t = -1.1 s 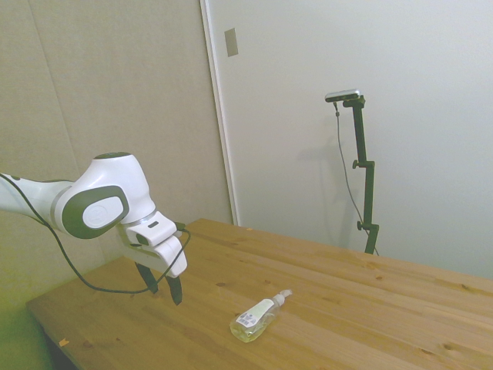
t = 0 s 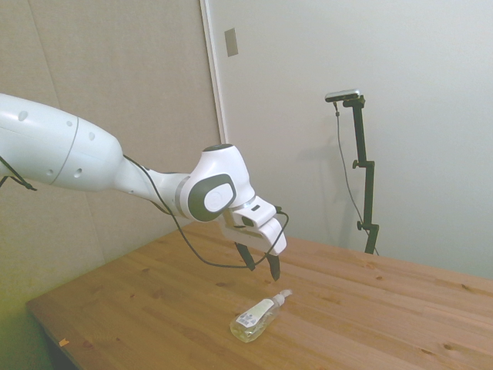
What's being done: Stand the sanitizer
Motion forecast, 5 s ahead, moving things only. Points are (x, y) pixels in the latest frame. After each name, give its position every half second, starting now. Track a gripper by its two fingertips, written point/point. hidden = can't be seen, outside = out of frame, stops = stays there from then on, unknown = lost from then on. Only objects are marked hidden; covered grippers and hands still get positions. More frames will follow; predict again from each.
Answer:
clear sanitizer pump bottle: (257, 318) (257, 318) (257, 318) (257, 318) (258, 318) (259, 316) (260, 302) (269, 275) (278, 263) (276, 266) (277, 268)
gripper: (277, 277)/(256, 268) (291, 289)/(269, 279) (297, 301)/(275, 291) (299, 307)/(278, 295) (298, 306)/(285, 298) (294, 304)/(289, 300) (292, 283)/(290, 282) (280, 247)/(278, 246) (284, 228)/(283, 227) (278, 238)/(277, 237) (279, 244)/(277, 242)

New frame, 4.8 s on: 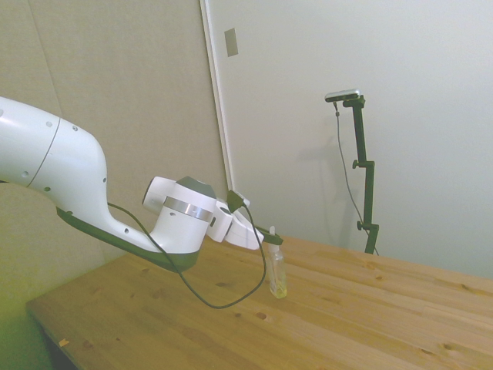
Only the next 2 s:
gripper: (278, 240)/(277, 239) (280, 252)/(275, 247) (270, 268)/(258, 256) (244, 288)/(229, 276) (236, 271)/(216, 262)

